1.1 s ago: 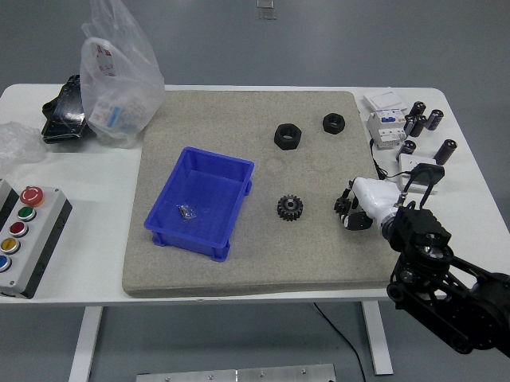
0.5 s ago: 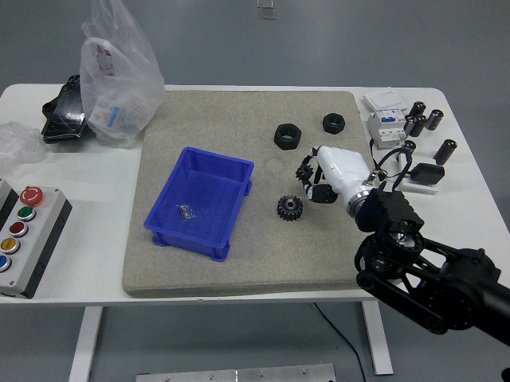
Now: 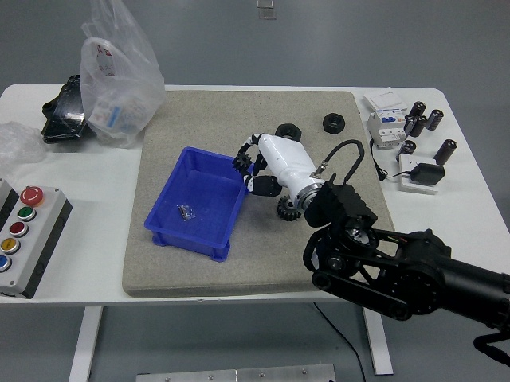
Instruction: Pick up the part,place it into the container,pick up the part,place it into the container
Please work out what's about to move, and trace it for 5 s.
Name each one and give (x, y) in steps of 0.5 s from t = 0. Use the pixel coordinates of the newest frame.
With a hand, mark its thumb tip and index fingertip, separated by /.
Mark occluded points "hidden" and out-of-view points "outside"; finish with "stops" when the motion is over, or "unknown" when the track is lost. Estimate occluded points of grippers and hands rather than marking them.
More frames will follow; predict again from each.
small black gear: (242, 163) (237, 187) (201, 205) (201, 205) (201, 205) (201, 205) (201, 205) (201, 205) (200, 205) (195, 207) (195, 207)
large black gear: (290, 208) (290, 208) (290, 208) (290, 208) (290, 208) (290, 208) (284, 177) (226, 176) (219, 188) (226, 195) (232, 191)
white and black robot hand: (246, 178)/(241, 153) (242, 197)/(235, 169) (249, 185)/(245, 156) (292, 205)/(292, 166) (281, 218)/(291, 177) (290, 221)/(292, 193) (288, 191)/(287, 162) (233, 193)/(228, 158) (227, 203)/(222, 168) (239, 195)/(231, 158) (285, 159)/(285, 136)

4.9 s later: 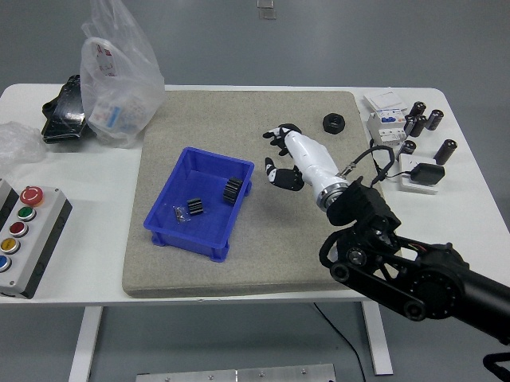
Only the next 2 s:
white and black robot hand: (268, 161)/(265, 135) (354, 155)/(362, 135) (437, 163)/(444, 131) (460, 159)/(465, 127) (462, 157)/(469, 125)

